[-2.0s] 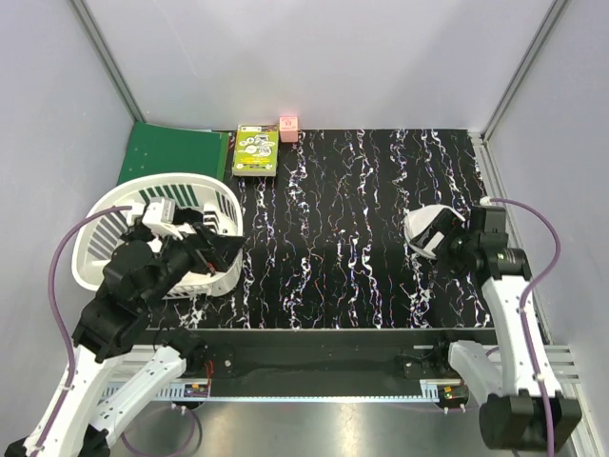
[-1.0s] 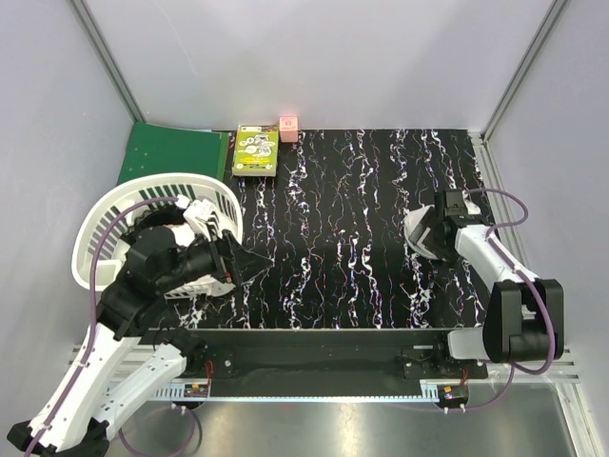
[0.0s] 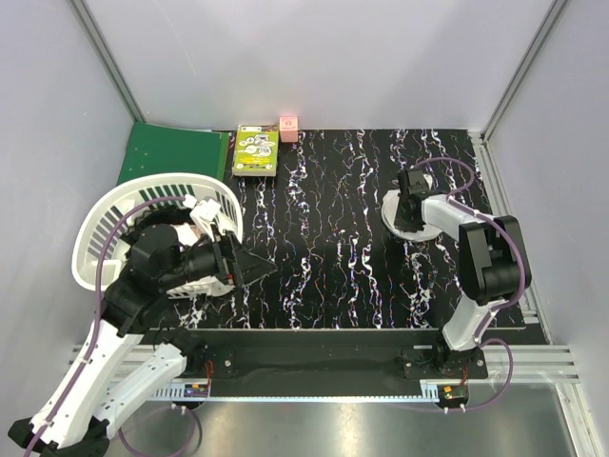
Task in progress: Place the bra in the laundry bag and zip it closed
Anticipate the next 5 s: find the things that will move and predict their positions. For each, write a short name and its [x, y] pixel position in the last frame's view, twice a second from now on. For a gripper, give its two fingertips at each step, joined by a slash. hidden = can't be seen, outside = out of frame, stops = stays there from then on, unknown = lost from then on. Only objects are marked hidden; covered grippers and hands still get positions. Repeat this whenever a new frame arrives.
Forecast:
white mesh laundry bag: [412, 213] [382, 224] [353, 234] [326, 244] [330, 245] [333, 246] [329, 252] [325, 258] [339, 257] stops
robot's left gripper: [260, 257]/[277, 264] [280, 260]/[296, 264] [287, 254]/[307, 258] [283, 262]/[300, 261] [279, 285]/[297, 283] [288, 284]/[301, 282] [287, 274]/[287, 274] [285, 261]/[285, 261] [292, 250]/[292, 250] [295, 247]/[295, 247] [296, 246]/[296, 246]
robot's right gripper: [402, 229]/[403, 230] [364, 217]/[364, 217] [346, 251]/[346, 251] [345, 234]/[345, 234] [350, 234]/[350, 234] [350, 232]/[350, 232] [352, 233]/[352, 233] [371, 227]/[381, 235] [324, 241]/[345, 242] [342, 253]/[362, 252] [366, 248]/[389, 248]

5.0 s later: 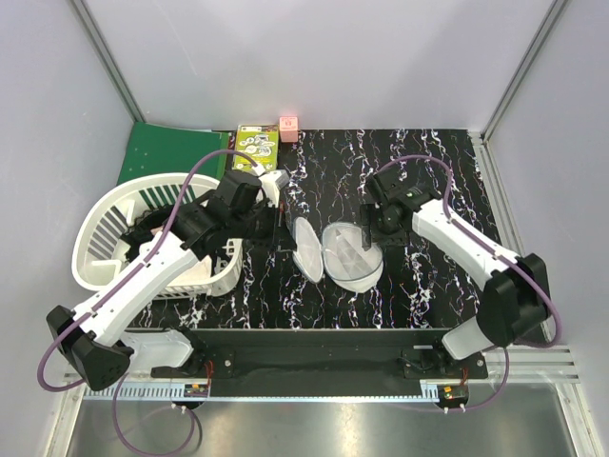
white mesh laundry bag: [340, 255] [346, 259] [353, 263] [390, 266] stops
white bra: [177, 257] [177, 257] [177, 257] [177, 257] [177, 257] [176, 258] [175, 239] [240, 209] [281, 205] [302, 220] [324, 245]
robot's left gripper: [296, 246]/[296, 246] [279, 240]/[292, 241] [206, 213]/[228, 201] [169, 246]/[184, 229] [172, 246]/[185, 234] [176, 246]/[176, 246] [161, 210]/[161, 210] [214, 159]/[214, 159] [282, 173]/[282, 173] [298, 192]/[298, 192] [305, 242]/[305, 242]
robot's right gripper: [366, 248]/[389, 248] [387, 252]/[387, 252] [400, 255]/[400, 255] [439, 261]/[439, 261] [423, 244]/[455, 257] [384, 221]/[417, 227] [352, 224]/[383, 226] [300, 203]/[321, 197] [297, 223]/[315, 214] [318, 213]/[318, 213] [360, 218]/[360, 218]

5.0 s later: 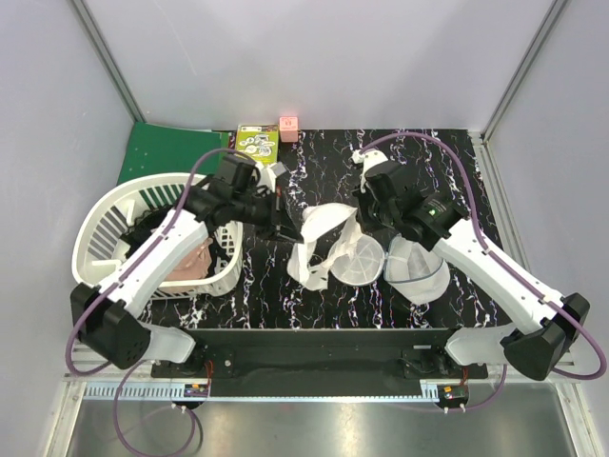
white bra: [324, 244] [331, 253] [328, 273] [318, 280] [288, 293] [283, 295] [284, 295] [284, 295] [288, 294] [311, 312] [320, 309]
robot's left gripper: [303, 240]/[303, 240] [314, 249]/[314, 249] [308, 266]/[308, 266] [281, 269]/[301, 264] [247, 268]/[274, 262] [247, 276]/[271, 270] [252, 279]/[274, 273] [252, 281]/[272, 276] [253, 285]/[273, 281] [260, 290]/[278, 287] [270, 290]/[289, 286]
robot's right gripper: [359, 217]/[359, 217] [368, 223]/[368, 223] [347, 247]/[347, 247] [321, 259]/[321, 259] [283, 286]/[298, 283] [301, 263]/[324, 263] [300, 282]/[317, 281] [294, 290]/[309, 287] [306, 303]/[306, 303] [321, 305]/[321, 305] [308, 281]/[308, 281]

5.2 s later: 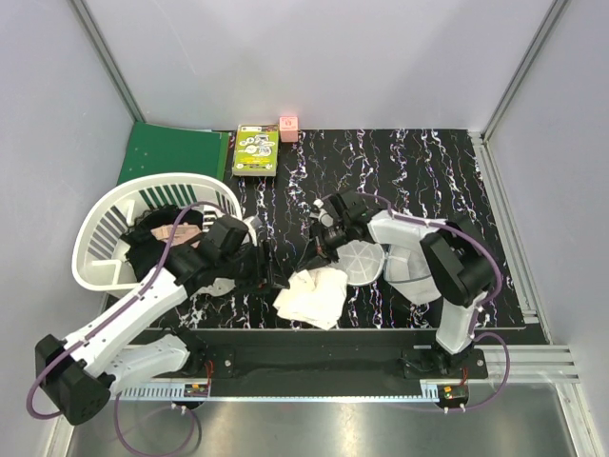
white bra: [313, 296] [313, 293] [310, 288] [310, 288] [308, 288] [306, 289] [300, 289] stops
robot's left gripper: [270, 290]/[289, 285] [291, 286]/[300, 284] [293, 280]/[305, 278] [293, 278]/[310, 276] [298, 282]/[305, 281] [298, 283]/[299, 283] [301, 279]/[301, 279] [284, 283]/[300, 281] [283, 286]/[294, 285] [287, 284]/[287, 284] [303, 283]/[303, 283]
robot's right gripper: [298, 271]/[298, 271] [312, 270]/[317, 271] [316, 269]/[336, 272] [326, 285]/[350, 294] [319, 277]/[337, 287] [317, 285]/[333, 293] [311, 280]/[324, 286] [310, 283]/[324, 289] [310, 283]/[323, 288] [312, 284]/[321, 288] [315, 283]/[317, 284]

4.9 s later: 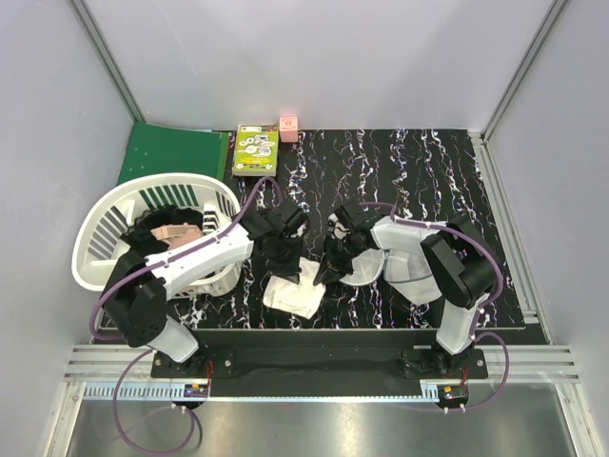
white bra: [295, 288] [296, 290] [297, 290] [296, 290] [297, 290] [304, 294] [300, 298] [294, 301] [302, 281] [362, 249] [388, 242]
robot's left gripper: [298, 281]/[298, 281] [308, 294]/[308, 294] [308, 293]/[308, 293] [303, 292]/[303, 292] [305, 292]/[305, 292] [314, 296]/[314, 296] [313, 298]/[313, 298] [309, 296]/[319, 297] [293, 244]/[317, 245] [303, 242]/[323, 237] [317, 262]/[334, 260]
robot's right gripper: [315, 284]/[316, 284] [311, 279]/[323, 285] [308, 278]/[332, 291] [303, 284]/[324, 295] [306, 284]/[326, 296] [305, 268]/[324, 283] [298, 277]/[315, 287] [304, 289]/[304, 289] [307, 278]/[307, 278] [381, 236]/[381, 236] [408, 239]/[408, 239]

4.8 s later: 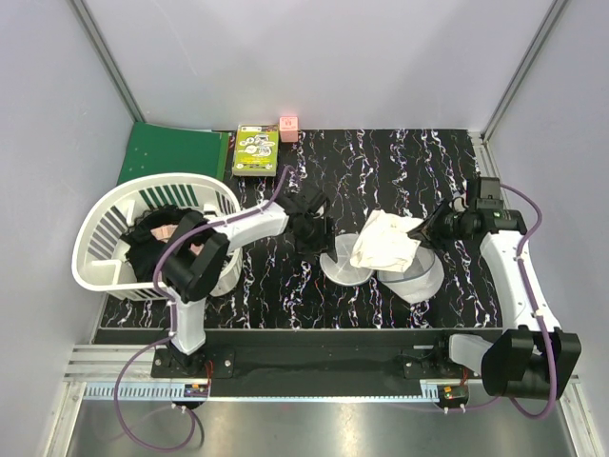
white mesh laundry bag: [386, 266] [388, 265] [367, 257] [364, 255] [360, 260] [362, 265] [352, 266] [343, 266] [335, 264] [330, 260] [318, 257]
white bra: [386, 241] [391, 245] [387, 243] [376, 241] [364, 251] [365, 261] [358, 264] [349, 268] [341, 272] [338, 271] [324, 271]
robot's left gripper: [316, 262]/[335, 259] [327, 256]/[327, 256] [314, 230]/[314, 230] [318, 235]/[318, 235] [331, 228]/[331, 228] [347, 231]/[347, 231] [352, 227]/[352, 227] [344, 230]/[344, 230] [342, 236]/[342, 236] [357, 224]/[357, 224] [336, 235]/[336, 235]
robot's right gripper: [405, 238]/[405, 238] [411, 242]/[411, 242] [406, 237]/[406, 237] [393, 227]/[393, 227] [383, 241]/[383, 241] [384, 252]/[384, 252] [374, 250]/[374, 250] [361, 257]/[361, 257] [355, 258]/[355, 258] [353, 256]/[353, 256] [333, 254]/[337, 255]

